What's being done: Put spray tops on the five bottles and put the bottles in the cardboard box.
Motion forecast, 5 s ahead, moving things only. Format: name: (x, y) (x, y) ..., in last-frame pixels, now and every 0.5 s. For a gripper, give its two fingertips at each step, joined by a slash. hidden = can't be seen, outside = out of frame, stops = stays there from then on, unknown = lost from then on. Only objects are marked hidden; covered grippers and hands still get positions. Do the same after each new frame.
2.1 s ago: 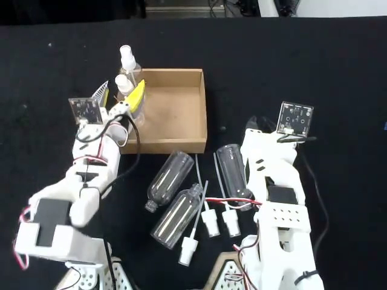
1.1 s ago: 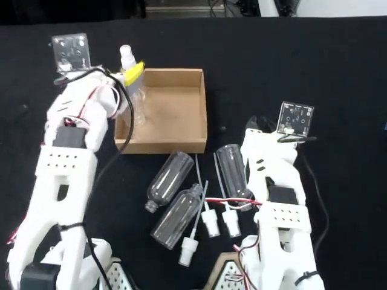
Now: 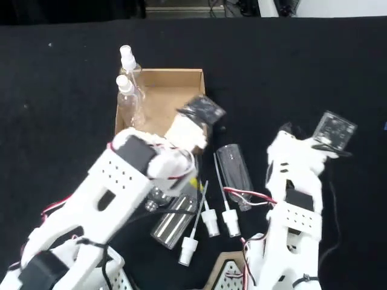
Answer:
clear plastic bottle: (177, 216) (177, 216) (177, 215) (176, 214) (174, 214) (171, 213) (169, 213) (154, 210) (100, 187) (42, 182) (37, 193)
left gripper: (175, 175)/(203, 189) (169, 195)/(195, 209) (167, 207)/(191, 226) (169, 205)/(195, 223) (171, 203)/(195, 218) (174, 199)/(194, 214) (177, 196)/(193, 210) (163, 194)/(180, 207) (106, 170)/(123, 181) (39, 164)/(60, 169) (36, 178)/(56, 185)

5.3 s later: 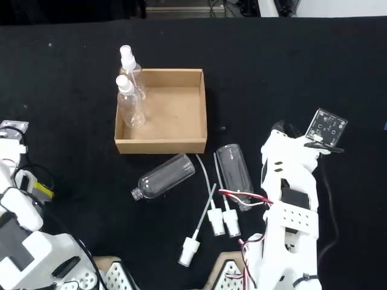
clear plastic bottle: (35, 199) (34, 204) (33, 208) (30, 208) (34, 188) (35, 178) (30, 182) (25, 186) stops
left gripper: (34, 186)/(53, 195) (34, 192)/(53, 201) (34, 197)/(53, 207) (29, 196)/(47, 206) (29, 167)/(49, 172) (25, 153)/(44, 153) (15, 161)/(31, 157) (4, 169)/(18, 160) (0, 172)/(13, 162) (0, 172)/(13, 162) (1, 170)/(16, 160)
right gripper: (281, 121)/(290, 124) (281, 121)/(290, 124) (281, 121)/(290, 124) (281, 121)/(290, 124) (281, 120)/(291, 122) (262, 147)/(272, 145) (229, 192)/(241, 184) (196, 238)/(210, 224) (184, 256)/(197, 242) (184, 254)/(197, 246) (189, 179)/(204, 171)

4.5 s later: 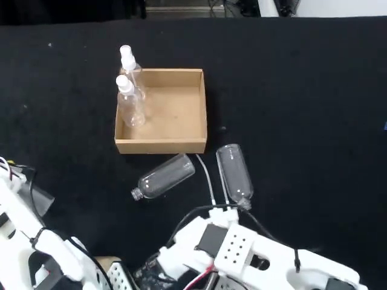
clear plastic bottle: (23, 188) (24, 186) (30, 175) (41, 153) (54, 146) (84, 145) (113, 143) (116, 136) (124, 133) (140, 137) (140, 137)
white spray top: hidden hidden hidden (229, 87) (232, 81) (224, 69) (216, 57) (216, 56) (208, 52) (190, 43) (149, 59)
left gripper: (0, 172)/(13, 162) (1, 170)/(16, 160) (6, 157)/(24, 147) (17, 132)/(40, 121) (24, 128)/(57, 115) (57, 125)/(91, 116) (91, 122)/(125, 118) (94, 115)/(127, 112) (103, 112)/(136, 110) (120, 114)/(155, 115) (120, 114)/(154, 116)
right gripper: (184, 254)/(197, 246) (189, 179)/(204, 171) (198, 113)/(217, 105) (210, 70)/(236, 63) (214, 63)/(242, 57) (207, 50)/(235, 44) (200, 37)/(229, 32) (201, 34)/(231, 31) (195, 30)/(226, 28) (178, 25)/(209, 21) (137, 40)/(167, 38)

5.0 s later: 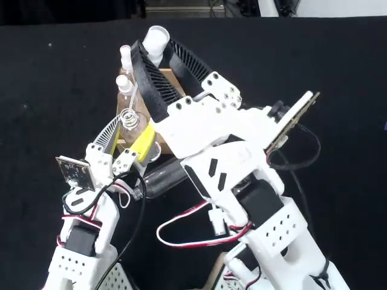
clear plastic bottle: (140, 137) (143, 138) (146, 139) (147, 140) (146, 141) (146, 141) (149, 143) (151, 144) (152, 144) stops
white spray top: (149, 59) (149, 63) (149, 66) (148, 72) (147, 78) (144, 81) (143, 83) (156, 104) (161, 115) (163, 124) (163, 131)
left gripper: (120, 114)/(154, 116) (132, 116)/(164, 123) (143, 118)/(173, 130) (145, 119)/(175, 132) (144, 120)/(174, 133) (142, 120)/(173, 134) (145, 124)/(176, 140) (146, 125)/(177, 142) (147, 123)/(178, 139) (147, 120)/(179, 134) (147, 118)/(180, 131)
right gripper: (137, 40)/(167, 38) (134, 44)/(164, 38) (132, 48)/(160, 38) (131, 56)/(156, 44) (130, 64)/(153, 53) (127, 68)/(149, 56) (125, 69)/(147, 57) (142, 94)/(164, 82) (147, 104)/(168, 91) (147, 110)/(167, 95) (152, 113)/(171, 97)

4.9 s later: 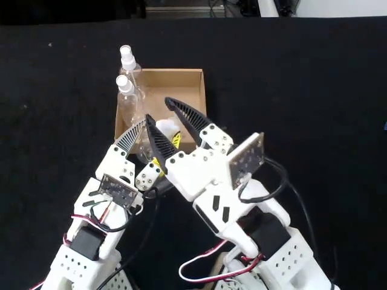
clear plastic bottle: (154, 142) (152, 142) (134, 131) (116, 121) (103, 110) (112, 111) (121, 116) (123, 115) (125, 112) stops
white spray top: (164, 130) (158, 132) (130, 122) (101, 112) (83, 96) (98, 91) (111, 95) (114, 93) (116, 90) stops
left gripper: (147, 118)/(180, 131) (149, 117)/(180, 132) (119, 113)/(154, 118) (88, 109)/(128, 104) (71, 97)/(111, 88) (89, 91)/(124, 85) (103, 96)/(135, 93) (107, 95)/(137, 93) (110, 91)/(139, 89) stops
right gripper: (148, 114)/(166, 98) (169, 111)/(190, 94) (207, 114)/(227, 105) (244, 117)/(263, 116) (266, 119)/(285, 122) stops

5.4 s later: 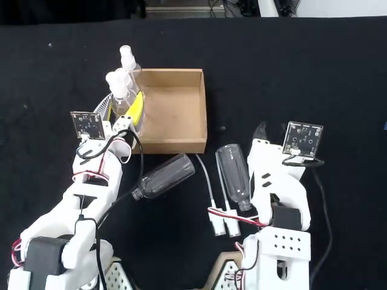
clear plastic bottle: (127, 114) (122, 119) (122, 119) (122, 121) (122, 124) (123, 125) (119, 120) (114, 122) (67, 122) (51, 153) (53, 164)
white spray top: (119, 92) (114, 97) (114, 97) (114, 99) (114, 102) (115, 104) (109, 98) (105, 98) (48, 100) (26, 126) (29, 137)
clear bottle with spray top: (129, 97) (128, 100) (128, 100) (127, 101) (126, 101) (125, 101) (126, 105) stops
clear bottle with spray top: (132, 74) (130, 76) (130, 76) (129, 77) (128, 78) (127, 78) (126, 80) stops
left gripper: (112, 92)/(141, 91) (109, 99)/(136, 97) (109, 100)/(136, 98) (109, 102)/(136, 100) (109, 105)/(136, 103) (109, 107)/(136, 105) (103, 99)/(132, 97) (99, 103)/(129, 100) (41, 110)/(74, 97) (22, 137)/(51, 122) (24, 148)/(53, 133)
right gripper: (264, 121)/(284, 124) (264, 121)/(284, 124) (264, 121)/(284, 124) (264, 121)/(284, 124) (264, 121)/(284, 124) (264, 121)/(284, 124) (264, 121)/(284, 124) (264, 121)/(284, 124) (264, 122)/(284, 124) (222, 125)/(238, 122) (156, 134)/(172, 128)

